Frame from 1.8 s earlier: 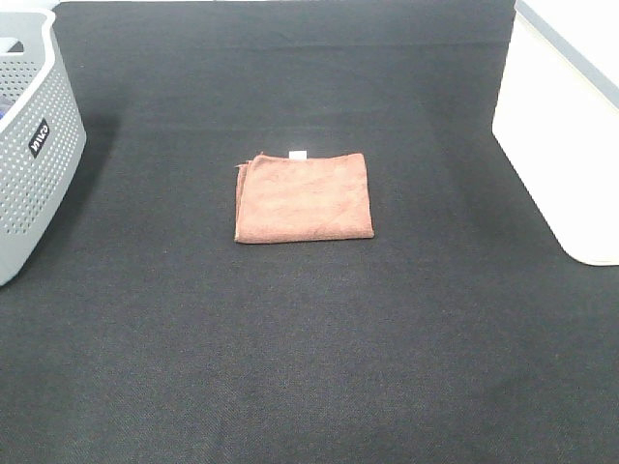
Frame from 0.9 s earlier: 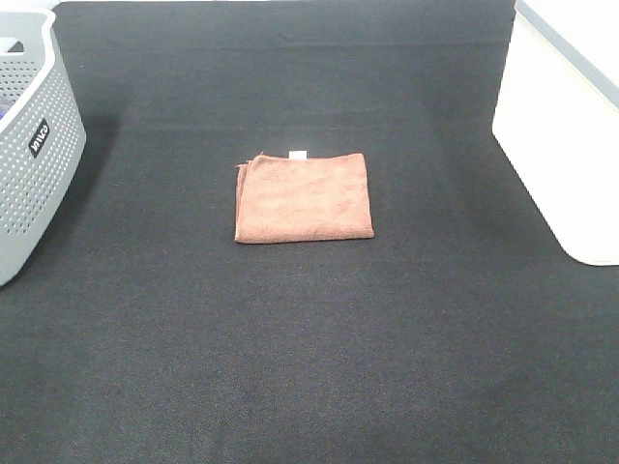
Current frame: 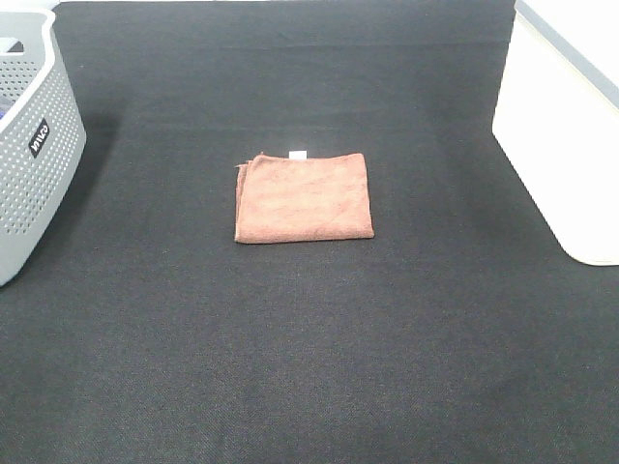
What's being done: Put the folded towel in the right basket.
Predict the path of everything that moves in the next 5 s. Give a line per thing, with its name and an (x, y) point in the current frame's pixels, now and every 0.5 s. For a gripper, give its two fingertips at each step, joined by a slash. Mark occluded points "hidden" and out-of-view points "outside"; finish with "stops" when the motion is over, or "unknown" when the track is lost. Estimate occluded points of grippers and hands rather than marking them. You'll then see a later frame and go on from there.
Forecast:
black robot gripper: outside outside outside outside outside outside outside outside (408, 87)/(466, 86) (354, 167)/(404, 175) (344, 186)/(385, 197)

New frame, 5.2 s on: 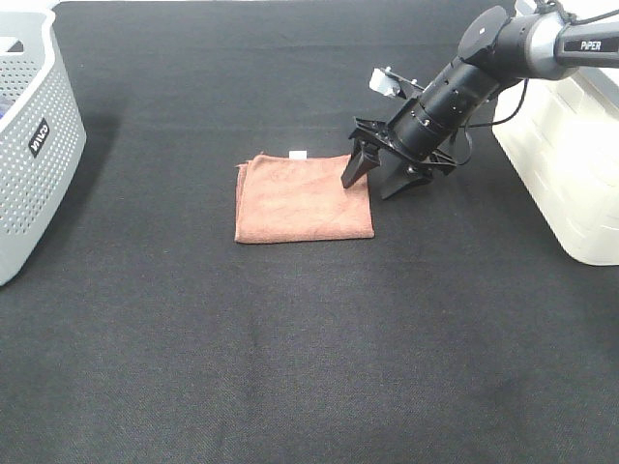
folded orange towel: (304, 198) (304, 198) (331, 158) (364, 111) (454, 13) (562, 13) (609, 52) hidden hidden hidden hidden
black robot gripper: (345, 187)/(383, 198) (339, 196)/(360, 194) (347, 136)/(360, 135) (355, 75)/(361, 75) outside outside outside outside outside outside outside

